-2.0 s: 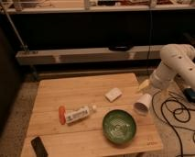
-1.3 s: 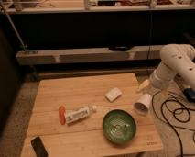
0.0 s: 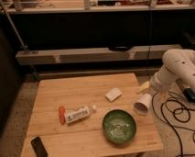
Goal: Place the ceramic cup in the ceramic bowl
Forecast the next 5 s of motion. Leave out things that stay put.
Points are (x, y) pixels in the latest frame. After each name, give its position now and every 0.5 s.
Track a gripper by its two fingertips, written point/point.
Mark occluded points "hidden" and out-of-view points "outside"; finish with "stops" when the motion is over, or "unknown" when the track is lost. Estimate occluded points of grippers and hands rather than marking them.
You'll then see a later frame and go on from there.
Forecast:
robot's right gripper: (160, 101)/(138, 94) (159, 102)/(137, 94) (158, 103)/(137, 95) (157, 103)/(136, 94) (157, 102)/(138, 92) (155, 100)/(137, 90) (153, 101)/(135, 91) (153, 102)/(136, 93) (152, 103)/(135, 95) (149, 107)/(133, 99) (149, 109)/(132, 101)

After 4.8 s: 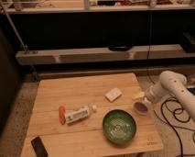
robot's right gripper: (149, 108)/(132, 100) (148, 110)/(131, 101) (148, 111)/(132, 100) (149, 111)/(133, 100) (148, 111)/(133, 99) (145, 110)/(134, 102) (144, 110)/(135, 103) (142, 108)/(136, 104) stops

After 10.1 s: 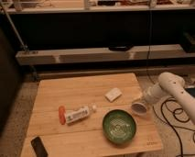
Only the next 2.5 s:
white cup: (140, 104) (140, 104) (139, 104) (137, 106) (133, 110) (130, 112)
robot's right gripper: (137, 106)/(136, 105) (137, 106)/(136, 105) (137, 106)/(136, 105) (135, 108)/(134, 108) (131, 112)/(129, 112) (127, 116)/(126, 116)

